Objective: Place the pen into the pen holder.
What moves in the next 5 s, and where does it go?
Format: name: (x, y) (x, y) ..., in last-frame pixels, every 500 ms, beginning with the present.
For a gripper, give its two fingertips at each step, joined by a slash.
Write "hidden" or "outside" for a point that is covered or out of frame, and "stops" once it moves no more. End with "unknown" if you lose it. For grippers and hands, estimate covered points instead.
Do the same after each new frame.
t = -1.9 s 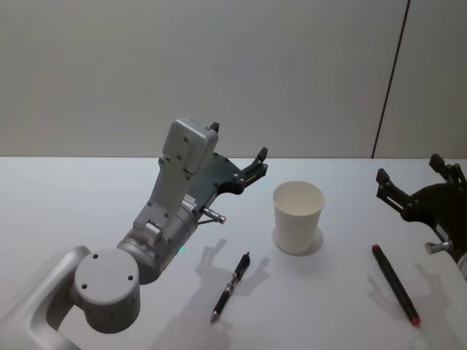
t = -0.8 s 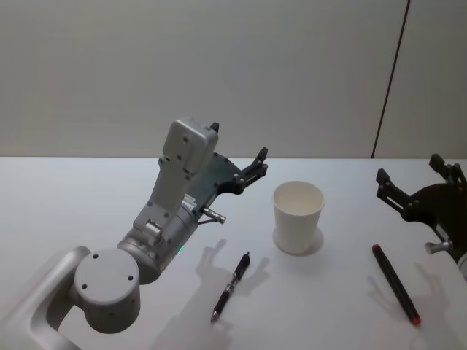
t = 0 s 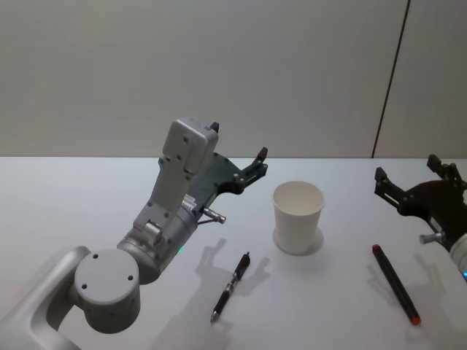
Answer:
black marker with red ends: (396, 284) (396, 284) (396, 284) (396, 284) (396, 284) (396, 284) (396, 284) (397, 284) (397, 278) (397, 256) (398, 223)
right gripper: (379, 169)/(432, 156) (373, 180)/(424, 170) (370, 201)/(419, 192) (366, 221)/(415, 214) (367, 238)/(415, 232) (369, 254)/(417, 248) (374, 261)/(406, 255) (382, 263)/(396, 258) (383, 257)/(397, 252) (385, 234)/(398, 230) (387, 200)/(400, 196)

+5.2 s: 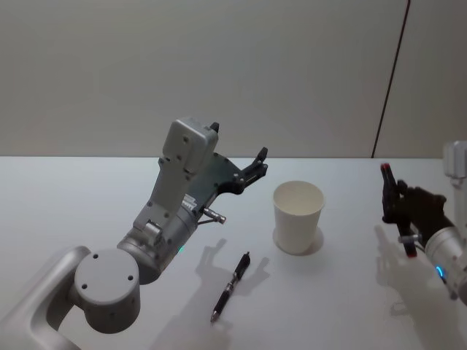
black marker with red ends: (398, 210) (378, 176) (357, 147) (335, 144) (317, 148) (305, 152) (298, 173) (292, 206) (293, 212) stops
right gripper: (388, 187)/(401, 182) (368, 153)/(381, 147) (346, 125)/(360, 117) (324, 122)/(337, 114) (305, 126)/(318, 118) (292, 130)/(304, 122) (283, 134)/(303, 123) (274, 138)/(308, 123) (279, 136)/(322, 118) (313, 127)/(360, 114) (346, 130)/(396, 121)

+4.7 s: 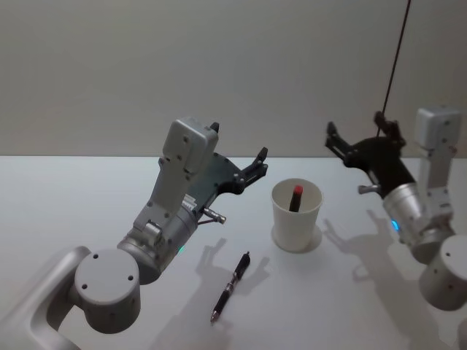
left gripper: (216, 124)/(265, 149) (216, 124)/(265, 149) (216, 124)/(265, 149) (215, 130)/(263, 155) (214, 142)/(262, 165) (215, 174)/(260, 191) (220, 206)/(263, 222) (224, 234)/(266, 252) (220, 257)/(261, 277) (215, 274)/(252, 294) (216, 284)/(240, 298)
right gripper: (331, 123)/(379, 113) (357, 134)/(407, 127) (384, 144)/(435, 140) (392, 149)/(444, 145) (396, 151)/(448, 148) stops

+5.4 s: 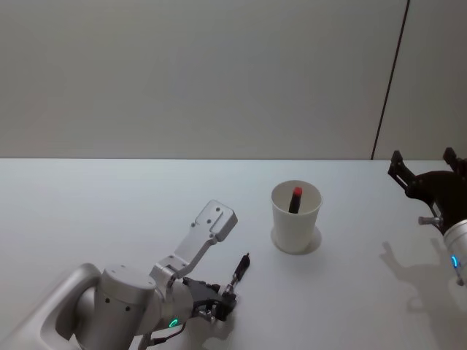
black and silver ballpoint pen: (231, 287) (232, 283) (230, 270) (222, 243) (198, 206) (185, 170) (200, 141) (232, 125) (261, 115) (275, 110) (278, 110)
left gripper: (217, 287)/(233, 296) (218, 286)/(228, 292) (217, 274)/(225, 280) (209, 249)/(218, 254) (186, 216)/(195, 220) (171, 182)/(180, 186) (184, 154)/(194, 160) (215, 139)/(225, 146) (241, 129)/(252, 138) (255, 124)/(265, 133) (258, 123)/(269, 132)
right gripper: (397, 152)/(449, 149) (397, 152)/(449, 149) (397, 152)/(449, 149) (397, 152)/(449, 149) (397, 152)/(449, 149) (397, 152)/(449, 149) (397, 152)/(449, 149) (397, 152)/(449, 149) (397, 152)/(449, 149) (395, 152)/(447, 149) (381, 151)/(432, 145)

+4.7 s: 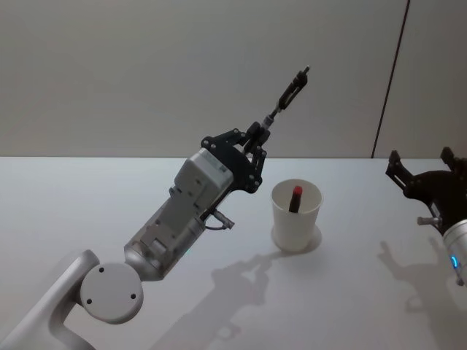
right gripper: (394, 152)/(446, 149) (372, 150)/(423, 143) (343, 144)/(389, 132) (317, 140)/(359, 122) (308, 133)/(347, 112) (313, 117)/(352, 98) (312, 106)/(354, 92) (306, 101)/(350, 92) (300, 97)/(346, 92) (296, 98)/(341, 95) (292, 98)/(337, 96)

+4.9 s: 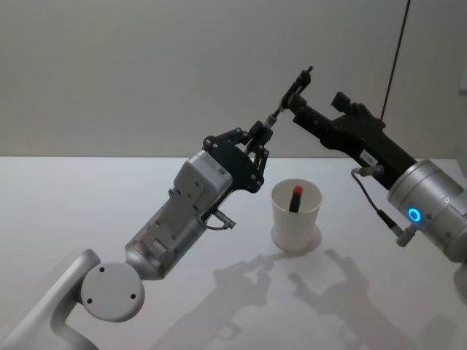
black and silver ballpoint pen: (279, 109) (279, 109) (279, 109) (279, 109) (281, 107) (283, 103) (286, 99) (296, 96) (309, 93) (312, 101) (310, 117)
left gripper: (260, 122)/(271, 131) (260, 122)/(271, 131) (260, 122)/(271, 131) (260, 122)/(271, 131) (259, 121)/(273, 132) (255, 117)/(277, 135) (247, 110)/(287, 141) (244, 108)/(290, 144) stops
right gripper: (293, 98)/(338, 96) (289, 94)/(336, 93) (287, 90)/(324, 89) (296, 84)/(311, 80) (300, 79)/(306, 74) (299, 74)/(306, 69) (302, 71)/(308, 66) (310, 68)/(317, 64) (321, 67)/(330, 63) (320, 76)/(331, 72) (314, 94)/(325, 89)

